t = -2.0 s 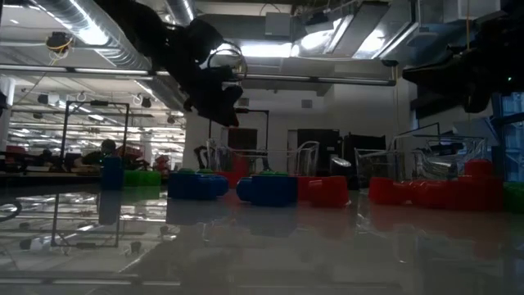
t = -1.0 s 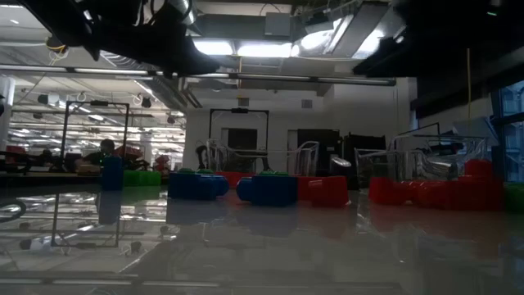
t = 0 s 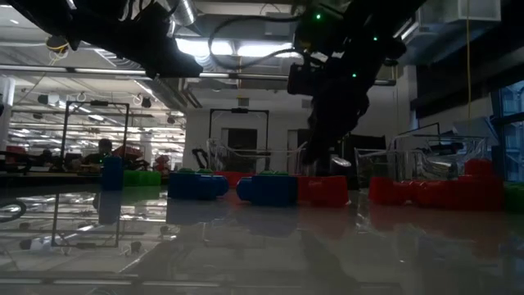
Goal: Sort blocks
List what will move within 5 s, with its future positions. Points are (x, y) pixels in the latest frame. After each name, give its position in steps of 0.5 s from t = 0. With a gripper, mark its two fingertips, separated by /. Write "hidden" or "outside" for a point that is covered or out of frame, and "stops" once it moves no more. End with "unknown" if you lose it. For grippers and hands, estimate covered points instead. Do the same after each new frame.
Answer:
small red block: (307, 188) (307, 188) (301, 187) hidden hidden hidden hidden (269, 158) (273, 108) (279, 119) (289, 168)
red block: (328, 191) (328, 191) (345, 192) (352, 193) stops
robot's right gripper: (302, 155)/(301, 157) (298, 172)/(300, 172) (297, 184)/(297, 183) (301, 185)/(300, 185) (280, 150)/(268, 145) (277, 172)/(261, 162) (275, 190)/(265, 183) (271, 155)/(263, 150) (274, 95)/(272, 89) (280, 123)/(280, 118) (281, 126)/(281, 118)

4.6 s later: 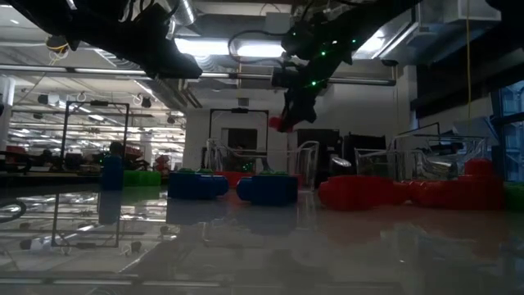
small red block: (280, 124) (292, 179) stops
red block: (352, 193) (352, 193) (352, 193) (352, 193) (352, 193) (352, 193) (352, 193) (353, 193) (351, 193) (342, 179) (318, 121)
robot's right gripper: (279, 124)/(279, 119) (281, 127)/(281, 118) (286, 95)/(277, 86) (331, 68)/(294, 66) (375, 124)/(328, 122) (362, 154)/(322, 147) (357, 197)/(318, 183) (358, 204)/(321, 193) (350, 202)/(326, 194) (335, 174)/(313, 167) (316, 116)/(299, 109)

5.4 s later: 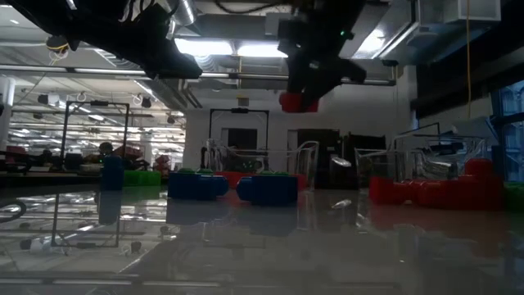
red block: (299, 102) (293, 114) (289, 122) (287, 127) hidden hidden hidden hidden hidden hidden hidden
large red block: (442, 194) (442, 194) (442, 194) (442, 194) (442, 194) (442, 194) (442, 194) (442, 194) (442, 194) (440, 183) (445, 184)
robot's right gripper: (298, 104)/(288, 97) (289, 114)/(285, 108) (282, 112)/(279, 105) (286, 124)/(281, 110) (299, 117)/(289, 105) (340, 114)/(312, 108) (370, 104)/(326, 97) (399, 117)/(345, 116) (406, 166)/(347, 159) (406, 184)/(348, 174) (402, 196)/(347, 184)

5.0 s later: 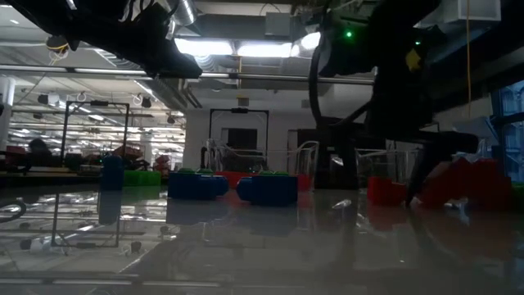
red block: (386, 191) (381, 191) (377, 190) (366, 175) (327, 138) (289, 102) (282, 113) (285, 173) hidden hidden hidden
large red block: (445, 184) (447, 194) stops
robot's right gripper: (402, 196)/(347, 184) (388, 195)/(357, 187) (386, 194)/(358, 187) (377, 177)/(353, 169) (326, 120)/(311, 112) (288, 105)/(283, 98) (280, 115)/(277, 108) (284, 119)/(280, 106) (320, 85)/(301, 80) (402, 108)/(356, 107) (473, 157)/(410, 155)

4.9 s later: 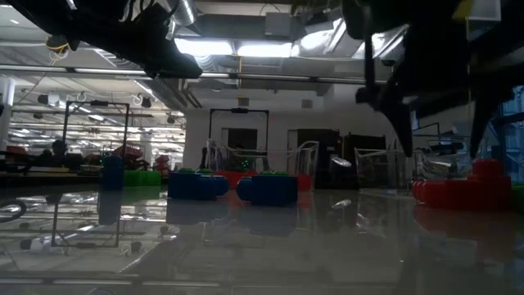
large red block: (447, 194) (444, 194) (429, 193) (415, 193) (411, 193) (410, 193) (404, 193) (402, 191) (382, 189) (370, 188) (361, 179)
robot's right gripper: (470, 150)/(408, 149) (463, 174)/(402, 168) (412, 176)/(361, 163) (425, 166)/(380, 157) (422, 187)/(383, 177) (426, 204)/(386, 191) (413, 203)/(384, 191) (410, 194)/(381, 184) (388, 178)/(368, 170) (379, 180)/(364, 170) (361, 171)/(360, 170)

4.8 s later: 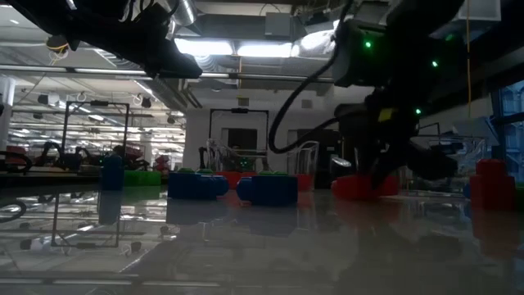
large red block: (365, 187) (355, 168) (344, 150) (295, 108) (270, 103) (270, 115) (256, 151) (244, 174) stops
robot's right gripper: (368, 180)/(360, 173) (358, 169)/(357, 169) (337, 134)/(337, 134) (289, 90)/(289, 90) (271, 99)/(271, 98) (272, 105)/(272, 103) (275, 111)/(276, 100) (292, 70)/(288, 59) (378, 55)/(358, 57) (489, 101)/(456, 112) (512, 147)/(477, 151)

